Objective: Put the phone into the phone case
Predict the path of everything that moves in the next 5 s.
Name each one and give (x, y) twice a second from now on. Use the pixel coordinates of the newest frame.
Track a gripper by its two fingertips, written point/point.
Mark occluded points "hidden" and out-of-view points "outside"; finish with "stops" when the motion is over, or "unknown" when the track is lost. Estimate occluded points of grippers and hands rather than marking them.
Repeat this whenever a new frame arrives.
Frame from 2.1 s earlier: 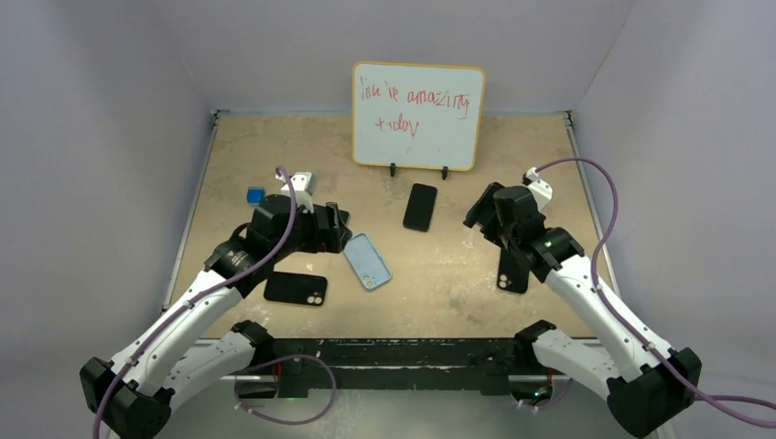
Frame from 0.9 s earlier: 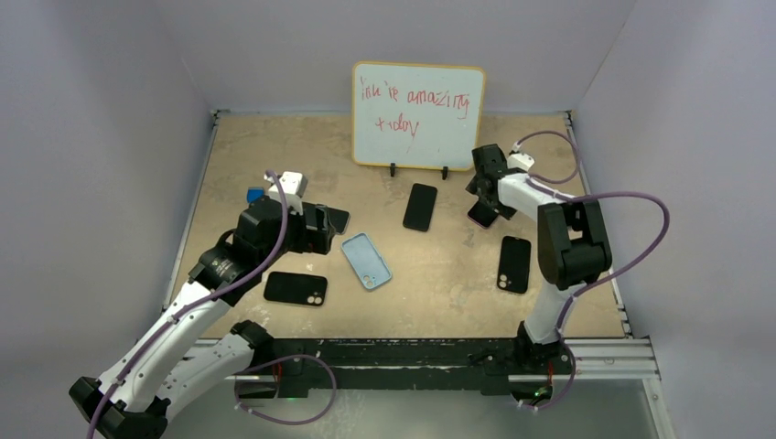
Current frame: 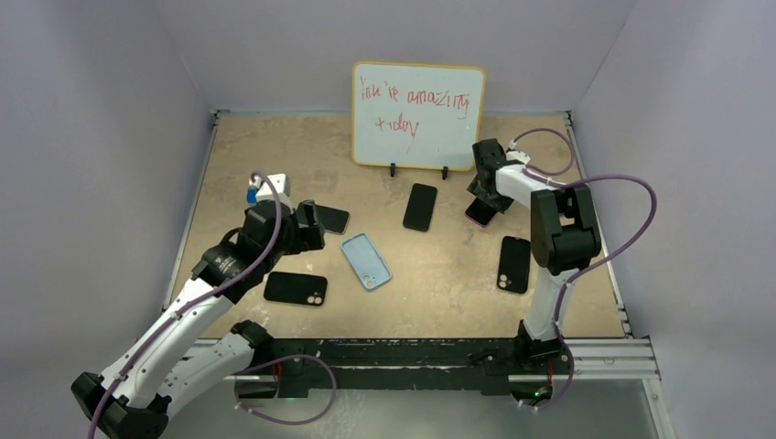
black phone with purple edge: (489, 204) (480, 211) (459, 229) (464, 233) (469, 236) (467, 235) (464, 232) stops
robot's left gripper: (284, 232)/(322, 228) (274, 259)/(303, 241) (299, 258)/(325, 247) (358, 257)/(379, 257) (376, 262)/(396, 266) (327, 252)/(350, 249) (296, 265)/(314, 256) (299, 275)/(315, 267) (321, 253)/(338, 254) (343, 246)/(347, 266) (327, 263)/(324, 278)
robot's right gripper: (480, 196)/(500, 208) (470, 204)/(491, 214) (448, 221)/(472, 227) (456, 230)/(480, 236) (460, 229)/(484, 234) (457, 229)/(482, 234) (452, 222)/(476, 227) (450, 222)/(474, 227) stops

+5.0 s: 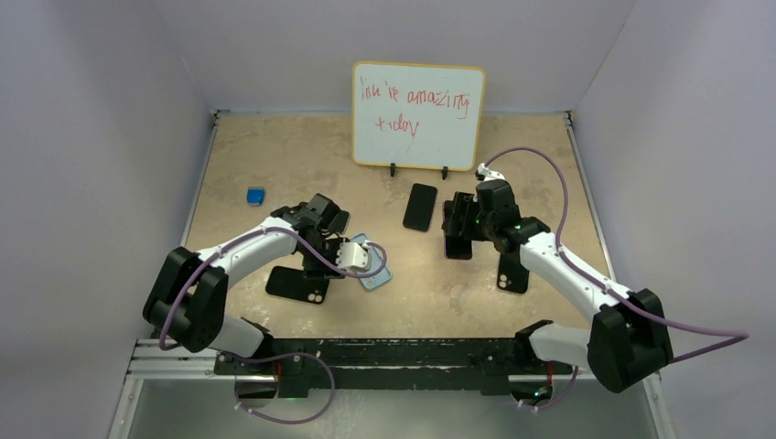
black phone with purple edge: (458, 234) (459, 232) (459, 232) (465, 236) (471, 241) (468, 245) (446, 255) (432, 267) (432, 276) stops
black phone case: (297, 285) (303, 279) (311, 272) (344, 252) (391, 253) (427, 277) stops
robot's left gripper: (327, 263)/(324, 279) (327, 267)/(325, 280) (326, 274)/(326, 275) (357, 217)/(358, 218) (396, 228)/(397, 228) (412, 255)/(415, 255) (402, 250)/(415, 248) (370, 220)/(397, 220) (353, 228)/(378, 225) (357, 233)/(379, 231) (354, 240)/(375, 238)
robot's right gripper: (446, 225)/(470, 228) (446, 224)/(470, 227) (447, 222)/(471, 225) (453, 227)/(478, 230) (463, 235)/(488, 240) (457, 238)/(481, 243) (436, 251)/(459, 256) (418, 262)/(441, 266) (419, 271)/(443, 274) stops

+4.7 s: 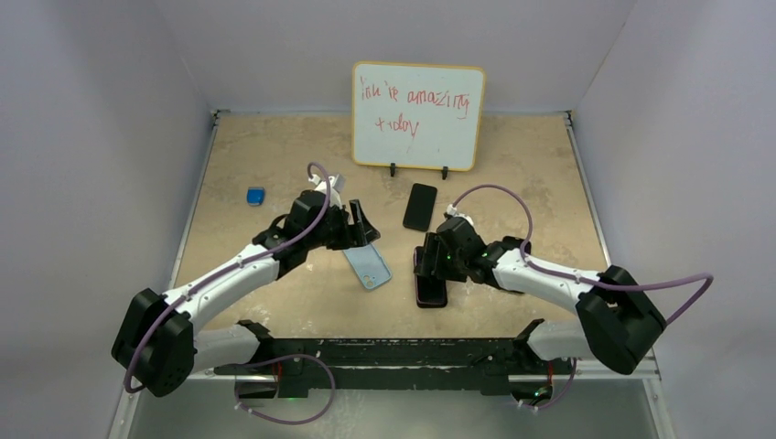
black phone with purple edge: (432, 276) (433, 279) (433, 280) (433, 280) (430, 280) (426, 279) (424, 278) (421, 272) (414, 263) (405, 258) (401, 262)
black phone case: (430, 279) (432, 280) (433, 280) (433, 280) (430, 280) (426, 279) (424, 278) (421, 272) (414, 263) (405, 258) (401, 262)
robot's left gripper: (356, 236)/(377, 234) (358, 241)/(377, 239) (386, 253)/(399, 253) (406, 260)/(414, 260) (413, 275)/(416, 275) (411, 275)/(415, 275) (410, 276)/(414, 276) (411, 275)/(418, 275) (371, 222)/(390, 227) (375, 233)/(386, 240) (384, 235)/(385, 235)
robot's right gripper: (418, 270)/(441, 273) (419, 272)/(446, 276) (421, 270)/(447, 273) (435, 272)/(456, 277) (423, 273)/(441, 279) (423, 271)/(438, 279) (423, 274)/(433, 279) (427, 279)/(428, 279) (416, 258)/(417, 258) (409, 260)/(409, 260) (407, 262)/(407, 262)

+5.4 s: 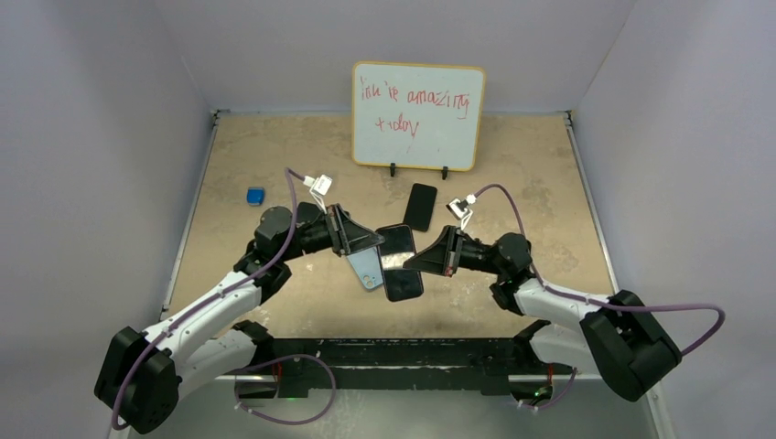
black phone with purple edge: (399, 262) (396, 254) (393, 252) (391, 246) stops
black phone case: (399, 262) (396, 254) (393, 252) (391, 246) stops
robot's left gripper: (382, 238)/(384, 238) (381, 246)/(386, 245) (384, 248)/(385, 248) (379, 250)/(384, 249) (379, 257)/(380, 256) (378, 257)/(381, 256) (376, 262)/(377, 262) (373, 261)/(376, 260) (372, 243)/(375, 244) stops
robot's right gripper: (403, 263)/(403, 263) (401, 254)/(401, 254) (396, 252)/(396, 254) (395, 244)/(394, 245) (393, 236)/(392, 237) (392, 239)/(392, 240) (393, 234)/(393, 235) (392, 235)/(392, 236) (393, 240)/(393, 240) stops

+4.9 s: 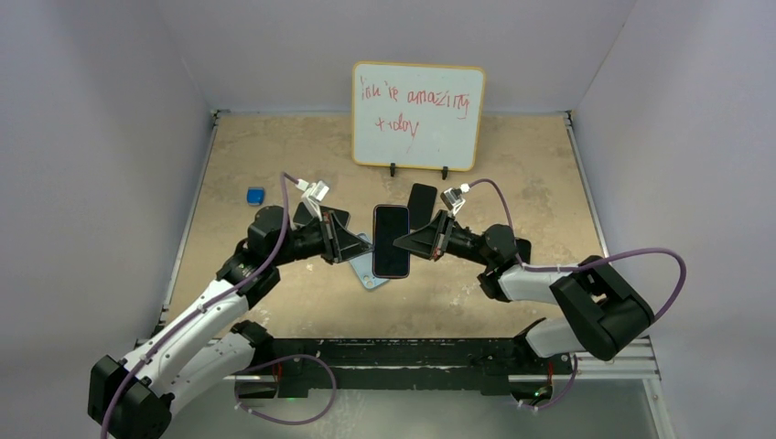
black phone with purple edge: (390, 241) (389, 239) (386, 240) (385, 239) (384, 235) (384, 239) (387, 251) (386, 257) (386, 265) stops
black phone case: (390, 241) (389, 239) (386, 240) (385, 239) (384, 235) (384, 239) (387, 251) (386, 257) (386, 265) stops
robot's left gripper: (372, 245)/(373, 246) (373, 243)/(381, 244) (382, 247)/(384, 246) (382, 238)/(383, 238) (379, 239)/(380, 239) (378, 241)/(380, 242) (382, 255)/(383, 257) (381, 260)/(382, 262) (376, 238)/(381, 243) (379, 242)/(380, 243) (379, 244)/(381, 245)
robot's right gripper: (393, 242)/(393, 242) (392, 239)/(392, 239) (389, 243)/(389, 245) (388, 257)/(389, 257) (389, 260)/(390, 260) (387, 260)/(389, 261) (390, 251)/(392, 251) (391, 244)/(391, 243) (390, 253)/(390, 252) (391, 251)/(391, 248) (393, 246)/(393, 245)

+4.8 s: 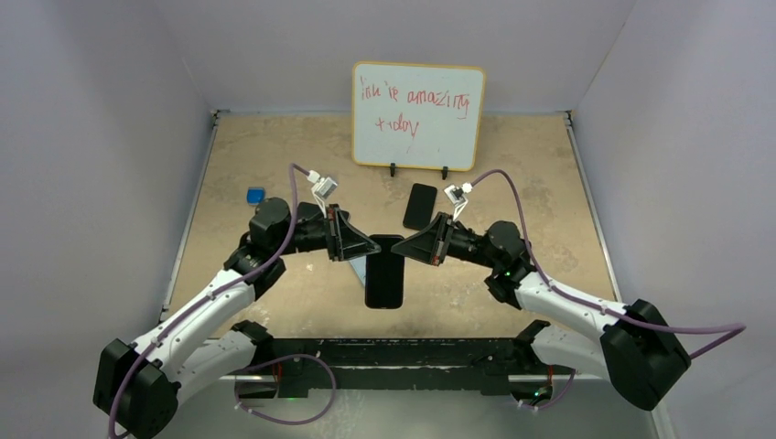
black phone with purple edge: (384, 272) (390, 268) (413, 269) (447, 241) stops
black phone case: (384, 272) (390, 268) (413, 269) (447, 241) stops
robot's left gripper: (379, 245)/(380, 246) (382, 243)/(384, 244) (358, 239)/(379, 246) (340, 241)/(364, 253) (338, 241)/(363, 254) (334, 238)/(360, 251) (330, 236)/(356, 249) (321, 235)/(351, 246) (312, 248)/(343, 243) (300, 237)/(334, 229) (297, 239)/(332, 233)
robot's right gripper: (392, 246)/(392, 246) (397, 244)/(398, 243) (418, 248)/(419, 248) (456, 221)/(457, 222) (459, 217)/(467, 221) (462, 210)/(463, 211) (443, 229)/(443, 229) (439, 232)/(439, 232) (395, 238)/(404, 238) (391, 208)/(423, 212) (401, 205)/(433, 211)

